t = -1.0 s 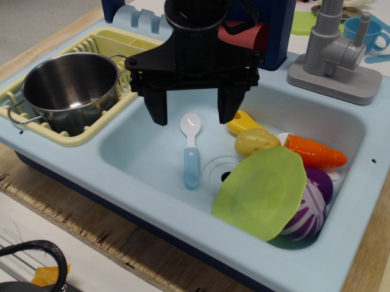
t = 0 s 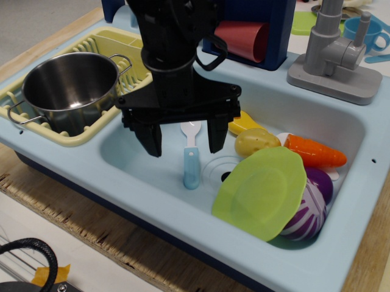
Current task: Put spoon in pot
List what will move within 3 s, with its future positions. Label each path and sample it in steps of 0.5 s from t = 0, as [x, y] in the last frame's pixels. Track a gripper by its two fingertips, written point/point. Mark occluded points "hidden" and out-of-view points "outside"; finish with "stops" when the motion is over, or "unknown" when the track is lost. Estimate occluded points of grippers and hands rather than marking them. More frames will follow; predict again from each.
white spoon with blue handle: [191, 151] [191, 151] [191, 151] [189, 149] [185, 145] [166, 96] [117, 68]
black robot gripper: [156, 156]/[215, 152] [157, 167]/[214, 163] [157, 175]/[212, 170] [165, 171]/[204, 168] [175, 162]/[198, 161] [156, 117]/[183, 117] [107, 92]/[134, 89]

